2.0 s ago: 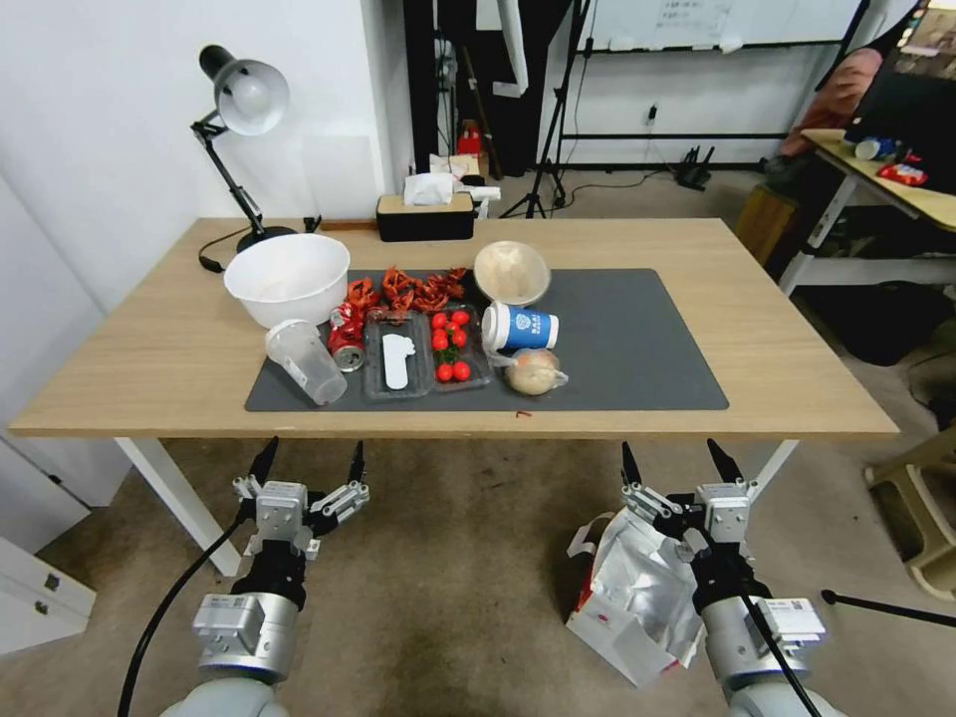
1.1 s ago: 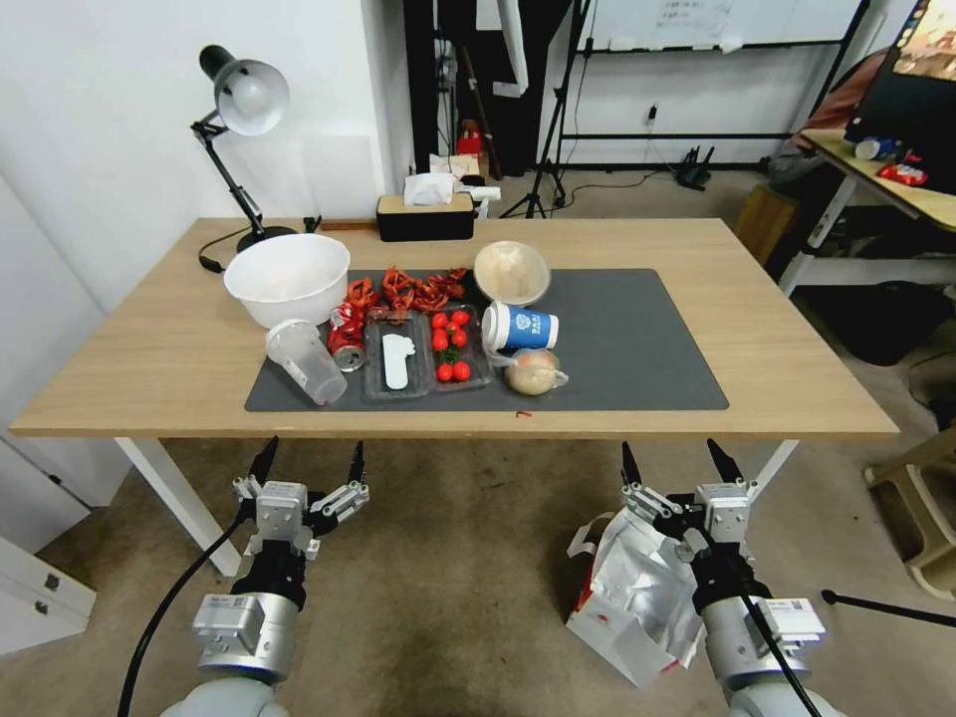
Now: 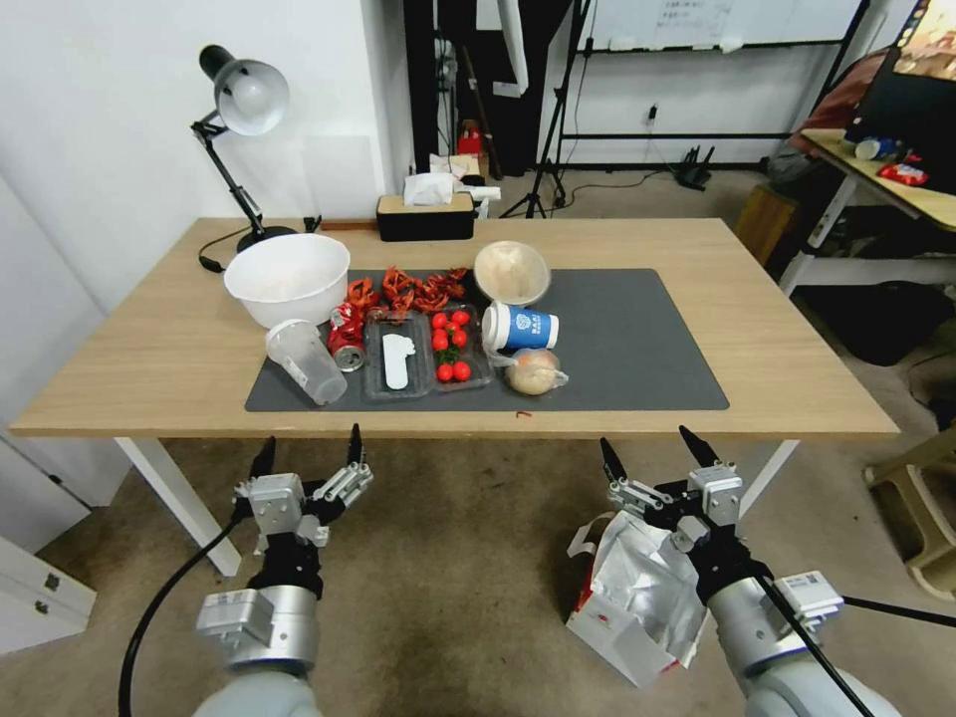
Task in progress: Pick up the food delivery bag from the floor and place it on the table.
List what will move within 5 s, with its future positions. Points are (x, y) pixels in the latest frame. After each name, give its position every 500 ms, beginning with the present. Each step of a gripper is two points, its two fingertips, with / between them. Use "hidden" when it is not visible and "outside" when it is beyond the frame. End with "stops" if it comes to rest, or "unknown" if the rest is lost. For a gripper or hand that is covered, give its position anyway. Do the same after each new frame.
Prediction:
white and red delivery bag: (641, 595) (641, 595) (641, 595) (641, 594) (644, 589) (648, 585) (652, 581) (656, 577) (660, 572) (665, 568) (669, 565)
robot's left gripper: (275, 435)/(356, 424) (276, 445)/(356, 430) (265, 451)/(344, 432) (258, 452)/(337, 433) (259, 455)/(337, 435) stops

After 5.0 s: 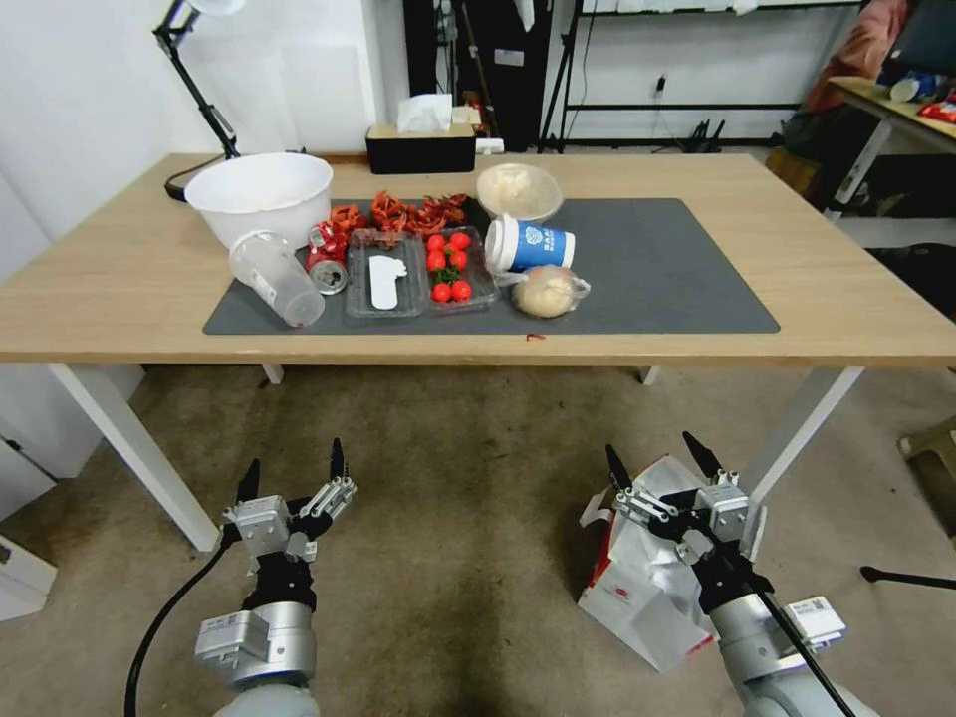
white and red delivery bag: (669, 565) (674, 560) (678, 556) (682, 551) (686, 546) (690, 542) (695, 538) (699, 533) (704, 527) (708, 523) (713, 517)

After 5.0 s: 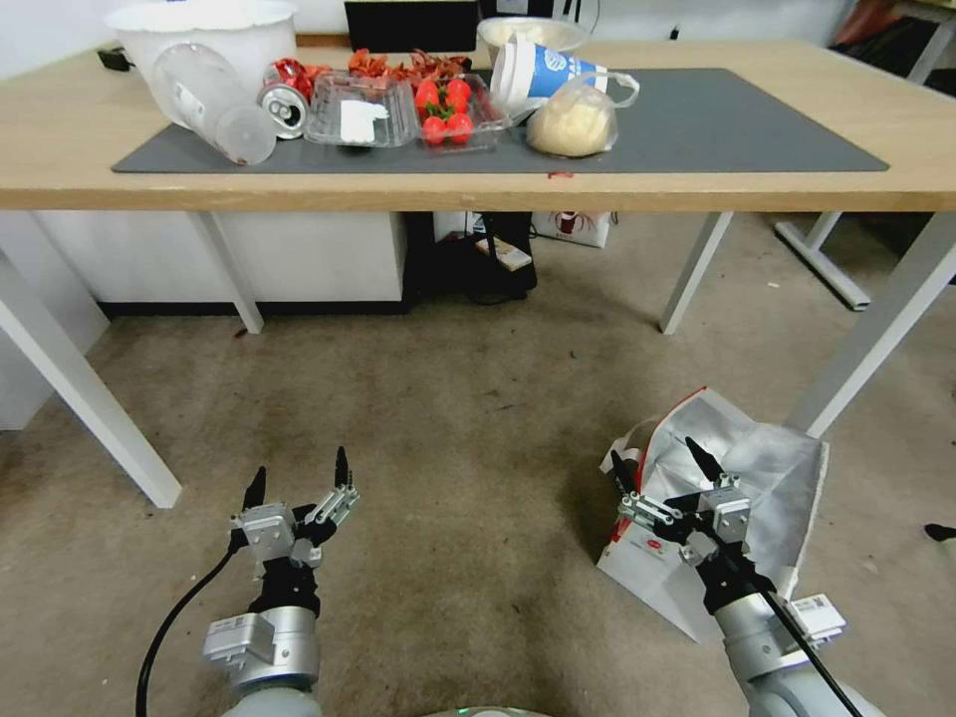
white and red delivery bag: (713, 517) (711, 518) (711, 518) (711, 518) (711, 518) (711, 518) (711, 518) (711, 518) (711, 518) (657, 478) (620, 512)
robot's left gripper: (267, 468)/(342, 448) (267, 468)/(342, 449) (270, 467)/(347, 452) (286, 466)/(363, 456) (285, 466)/(362, 456) (291, 471)/(366, 462) (295, 473)/(369, 464) (290, 475)/(366, 464) (287, 473)/(362, 461) stops
robot's right gripper: (686, 441)/(615, 454) (686, 441)/(614, 454) (686, 440)/(614, 454) (797, 426)/(713, 416) (862, 483)/(777, 467) (829, 512)/(750, 495) (819, 528)/(744, 508) (803, 527)/(759, 511) (782, 513)/(782, 513) (721, 455)/(721, 455) (645, 437)/(645, 437)

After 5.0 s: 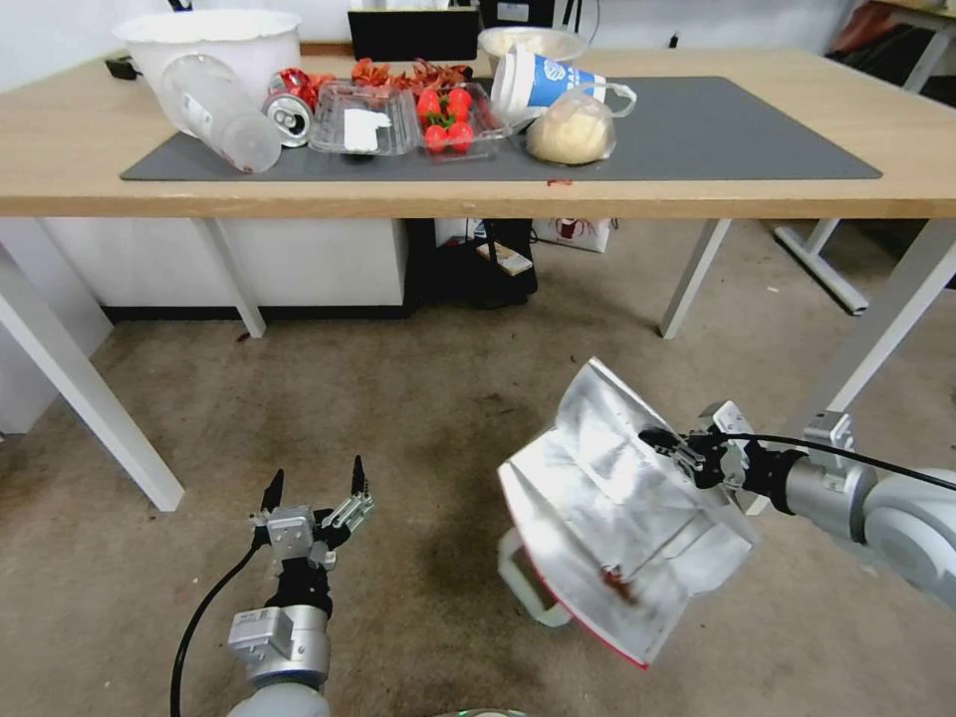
white and red delivery bag: (620, 512) (609, 557) (612, 581) (612, 599) (612, 614) (612, 624) stops
robot's right gripper: (645, 437)/(645, 437) (614, 454)/(614, 455) (612, 477)/(612, 477) (611, 511)/(611, 511) (609, 523)/(609, 524) (605, 531)/(605, 531) stops

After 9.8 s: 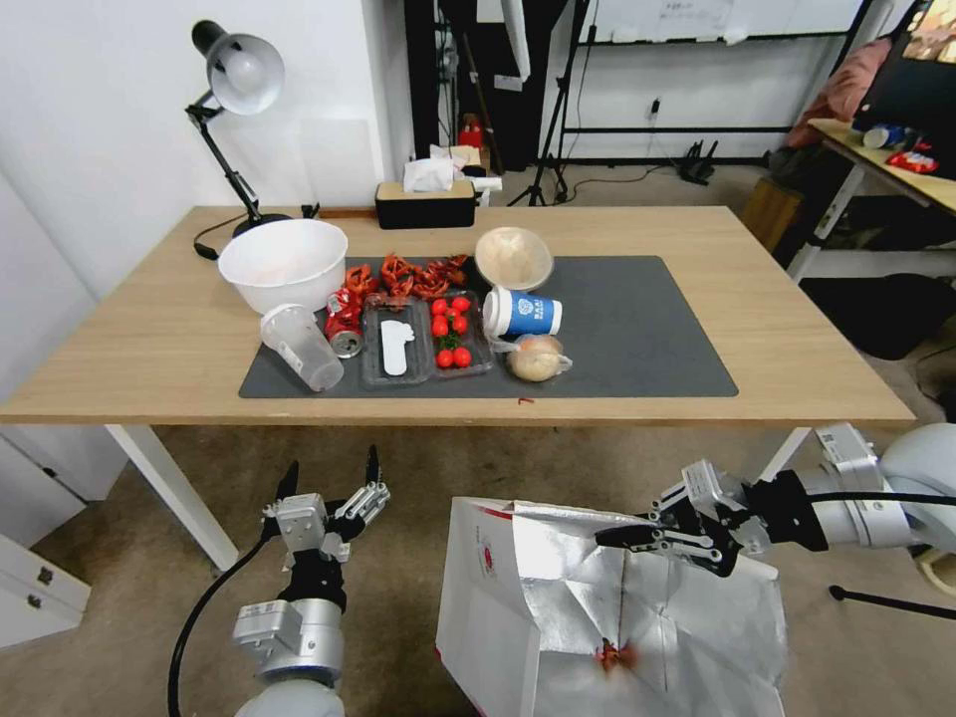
white and red delivery bag: (611, 633) (610, 635) (607, 636) (604, 636) (602, 589) (596, 535) (571, 440) (579, 287) (665, 194) (717, 202) (719, 241)
robot's right gripper: (602, 542)/(602, 542) (601, 542)/(601, 543) (599, 543)/(599, 544) (598, 546)/(598, 547) (605, 515)/(605, 516) (621, 438)/(621, 439) (621, 351)/(621, 352) (657, 175)/(656, 175) (778, 110)/(778, 109) (805, 160)/(805, 160) (801, 194)/(801, 194)

